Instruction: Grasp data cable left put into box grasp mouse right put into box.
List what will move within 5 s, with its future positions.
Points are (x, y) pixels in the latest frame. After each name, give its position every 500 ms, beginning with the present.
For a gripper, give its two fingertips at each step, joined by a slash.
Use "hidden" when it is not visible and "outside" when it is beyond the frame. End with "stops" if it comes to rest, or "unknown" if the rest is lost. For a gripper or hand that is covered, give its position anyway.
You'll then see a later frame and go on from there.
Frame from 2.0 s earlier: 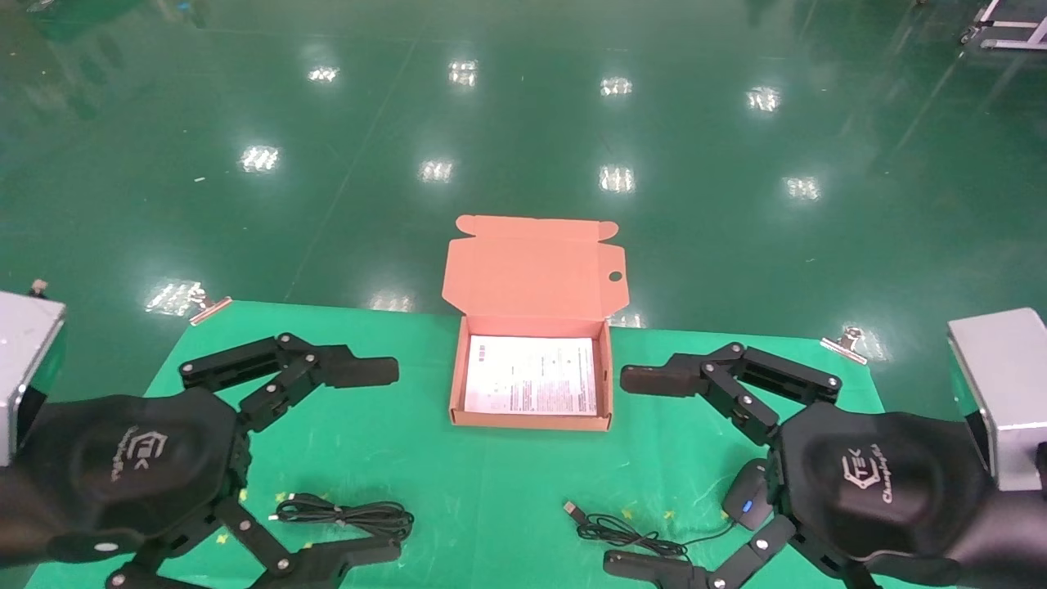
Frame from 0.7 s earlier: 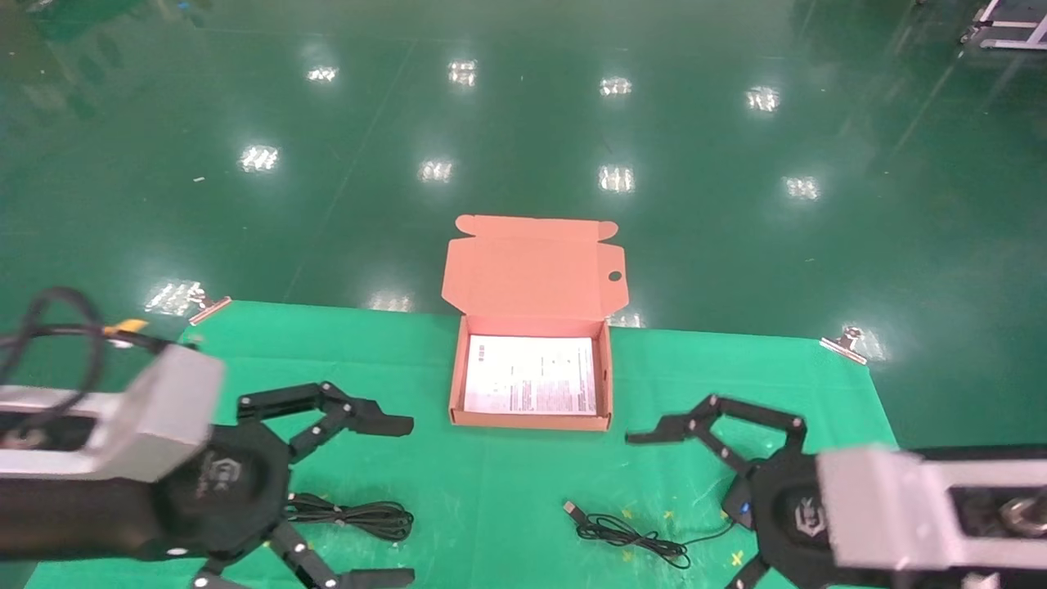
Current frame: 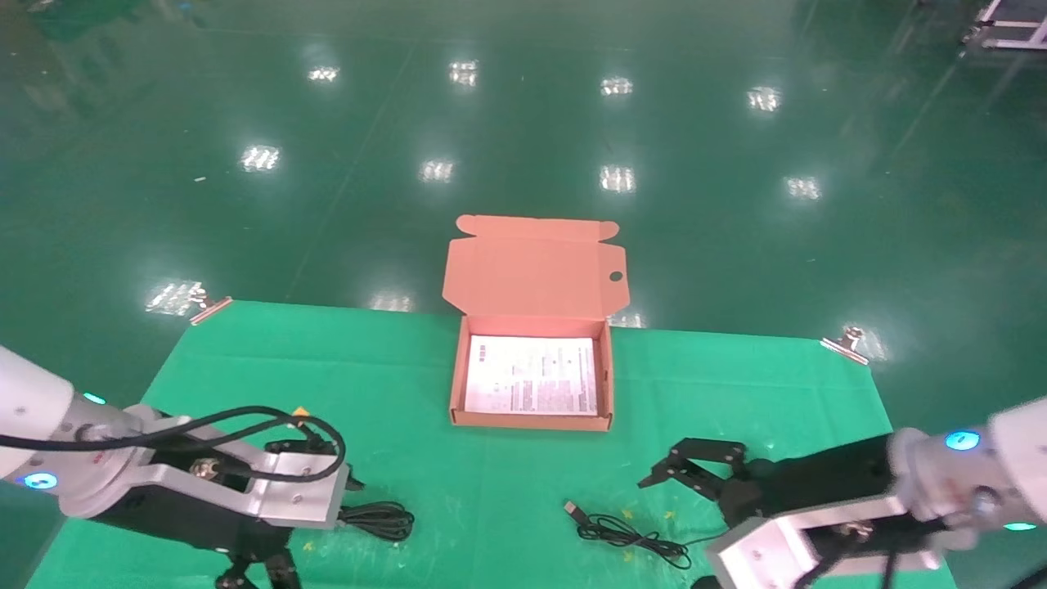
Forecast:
black coiled data cable: (345, 517) (345, 517) (345, 517) (345, 517) (345, 517) (345, 517) (345, 515) (346, 508) (348, 465) (366, 348) (391, 230)
black wired mouse: (753, 492) (753, 492) (753, 492) (753, 492) (753, 492) (753, 492) (753, 492) (753, 492) (749, 481) (681, 388) (586, 269)
robot's left gripper: outside/(359, 510) (314, 575)/(337, 500) (333, 570)/(347, 501) (348, 563)/(352, 499) (337, 549)/(343, 487) (333, 546)/(340, 485) (337, 540)/(342, 492) (340, 528)/(343, 505) (343, 498)/(344, 489) (350, 368)/(350, 360) (374, 239)/(374, 231)
robot's right gripper: (691, 585)/(649, 502) (694, 586)/(653, 515) outside/(650, 527) outside/(646, 529) outside/(651, 524) (677, 587)/(657, 523) (671, 582)/(656, 532) (664, 567)/(657, 546) (672, 535)/(670, 528) (704, 360)/(704, 354) (619, 172)/(621, 166)

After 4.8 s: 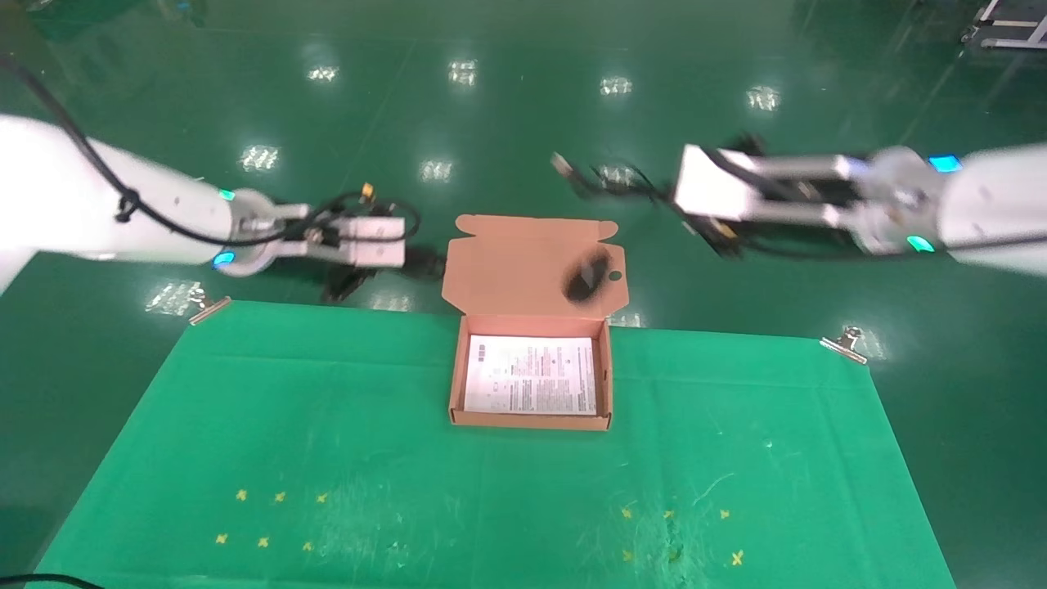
black coiled data cable: (389, 262) (393, 183) (362, 209) (332, 235) (327, 240) (327, 240) (373, 261) (430, 288) (488, 314) (527, 329) (538, 348)
black wired mouse: (586, 275) (586, 260) (558, 291) (531, 321) (517, 369) (523, 385) (526, 389) (528, 393) stops
robot's left gripper: (366, 285)/(366, 277) (375, 202)/(375, 194) (352, 216)/(352, 208) (316, 246)/(316, 238) (311, 253)/(311, 245) (311, 253)/(311, 245) (312, 253)/(312, 245) (381, 277)/(381, 269) (474, 315)/(475, 307) (512, 336)/(513, 329) (520, 338)/(521, 329)
robot's right gripper: (662, 232)/(663, 226) (586, 133)/(588, 126) (563, 161)/(564, 154) (532, 226)/(533, 220) (533, 284)/(534, 278) (549, 321)/(550, 315) (549, 326)/(551, 318) (596, 304)/(602, 279) (673, 283)/(689, 234) (702, 280)/(725, 220) (707, 279)/(731, 217)

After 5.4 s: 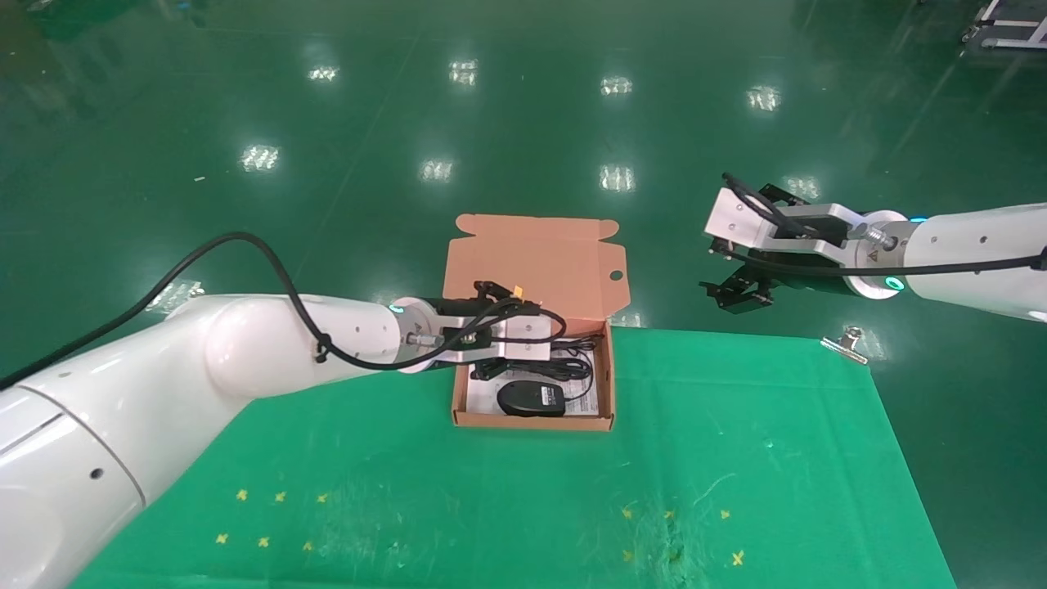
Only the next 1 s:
robot's left gripper: (513, 333)/(515, 315) (477, 267)/(477, 226) (480, 324)/(469, 267)
robot's right gripper: (707, 272)/(731, 210) (716, 232)/(740, 165) (681, 289)/(706, 225)

